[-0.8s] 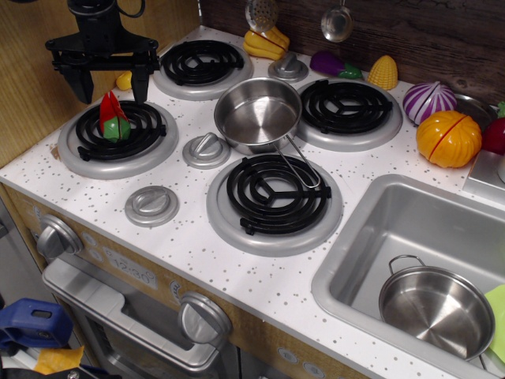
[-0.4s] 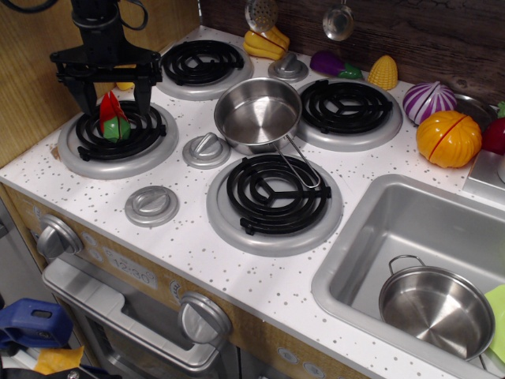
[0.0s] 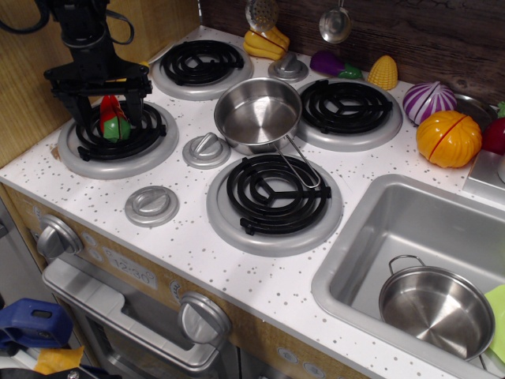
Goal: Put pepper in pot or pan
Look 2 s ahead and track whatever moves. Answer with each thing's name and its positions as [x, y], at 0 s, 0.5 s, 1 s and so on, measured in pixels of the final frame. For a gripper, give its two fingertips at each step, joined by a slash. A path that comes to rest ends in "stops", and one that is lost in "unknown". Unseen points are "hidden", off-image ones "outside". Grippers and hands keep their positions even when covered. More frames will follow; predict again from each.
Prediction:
red pepper with green stem: [114, 118] [113, 115] [135, 114] [194, 116] [252, 118]
black robot gripper: [86, 130]/[137, 128] [90, 130]/[136, 128] [116, 131]/[158, 129] [175, 132]/[215, 131] [234, 133]/[273, 133]

